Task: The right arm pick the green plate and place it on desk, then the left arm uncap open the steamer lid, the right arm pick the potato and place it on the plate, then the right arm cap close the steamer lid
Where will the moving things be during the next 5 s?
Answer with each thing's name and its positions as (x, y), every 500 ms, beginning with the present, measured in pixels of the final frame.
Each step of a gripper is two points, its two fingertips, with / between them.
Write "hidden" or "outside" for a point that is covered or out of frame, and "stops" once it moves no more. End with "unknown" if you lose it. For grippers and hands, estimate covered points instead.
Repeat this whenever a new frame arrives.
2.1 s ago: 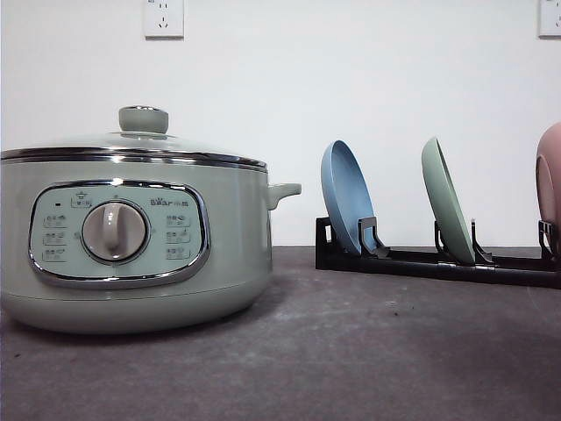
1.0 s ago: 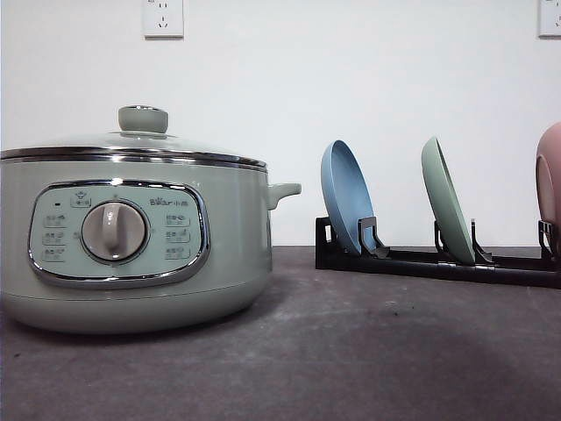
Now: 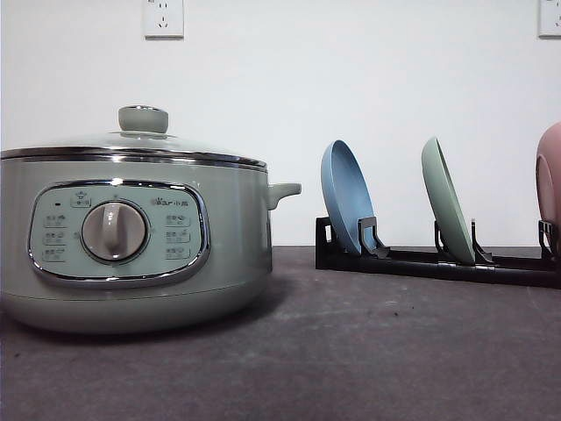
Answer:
green plate: (448, 201) (448, 201) (448, 201) (448, 201) (448, 201) (448, 201) (448, 201) (448, 201) (447, 199) (446, 171) (459, 69)
right gripper: outside outside outside outside outside outside (413, 70)/(464, 92) (406, 132)/(449, 145) (416, 150)/(437, 150) (416, 125)/(432, 121) (420, 22)/(435, 18)

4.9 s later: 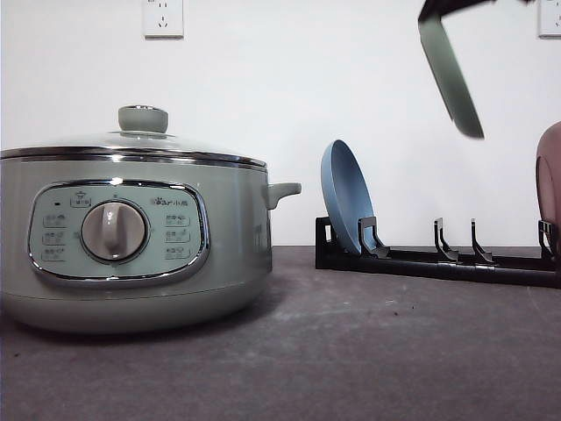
green plate: (451, 75) (489, 46) (460, 161) (443, 290) (433, 332) (430, 341) stops
left gripper: outside outside outside outside outside outside outside outside outside (88, 42)/(153, 12) (117, 121)/(180, 105)
right gripper: (420, 22)/(435, 18) outside (423, 167)/(434, 145) (405, 305)/(416, 282) (384, 365)/(398, 337) (378, 167)/(364, 146) outside outside outside outside outside

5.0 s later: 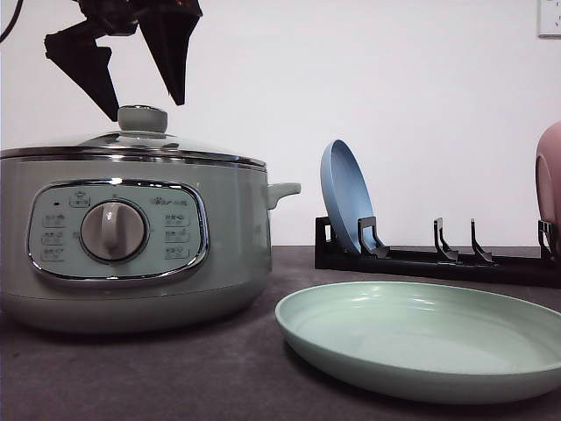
glass steamer lid: (134, 145) (134, 145) (134, 145) (134, 145) (99, 95) (13, 61) (1, 69) stops
left gripper: (117, 121)/(181, 104) (121, 130)/(175, 120) (123, 132)/(163, 123) (124, 132)/(163, 123) (85, 74)/(123, 65) (0, 35)/(31, 27) outside outside outside outside outside
right gripper: outside outside outside outside outside outside outside (97, 125)/(170, 161) (103, 177)/(172, 201) (90, 185)/(166, 209) (97, 189)/(162, 209)

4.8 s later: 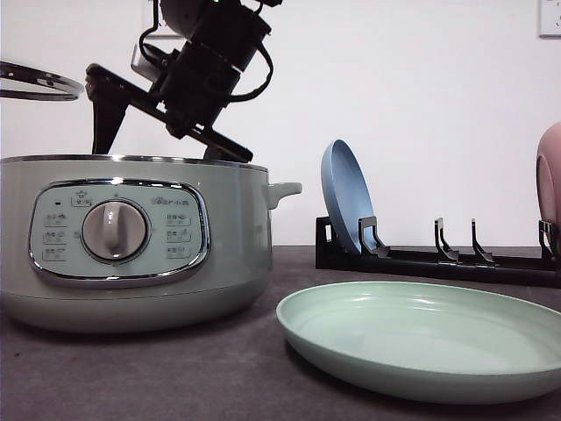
glass steamer lid: (0, 73) (0, 73) (1, 71) (5, 65) (35, 54) (87, 43) (105, 40) (109, 49) (122, 90) (133, 129) (135, 140)
orange-brown potato: hidden hidden hidden (223, 3) hidden (431, 182) (413, 300) (409, 315) stops
left gripper: outside outside outside outside (21, 28)/(50, 21) outside outside (89, 30)/(134, 20) (103, 67)/(147, 59) (119, 111)/(161, 103) (124, 126)/(165, 117)
right gripper: (90, 185)/(165, 209) (105, 193)/(159, 210) (150, 124)/(189, 135) (209, 0)/(245, 11) outside (407, 184)/(464, 177) (389, 307)/(442, 295) (379, 204)/(435, 209) (386, 65)/(440, 84) (396, 0)/(447, 25) (397, 0)/(448, 25)

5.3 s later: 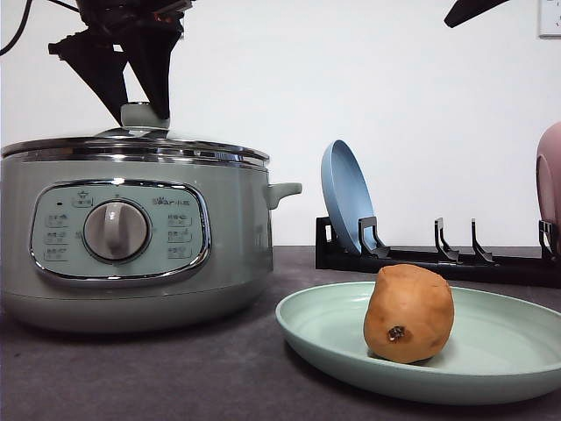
left gripper: (124, 127)/(165, 118) (122, 114)/(169, 103) outside outside outside outside outside outside outside outside outside
right gripper: (397, 0)/(448, 25) (397, 0)/(448, 26) (395, 0)/(440, 34) (416, 0)/(460, 44) (386, 0)/(430, 8) stops

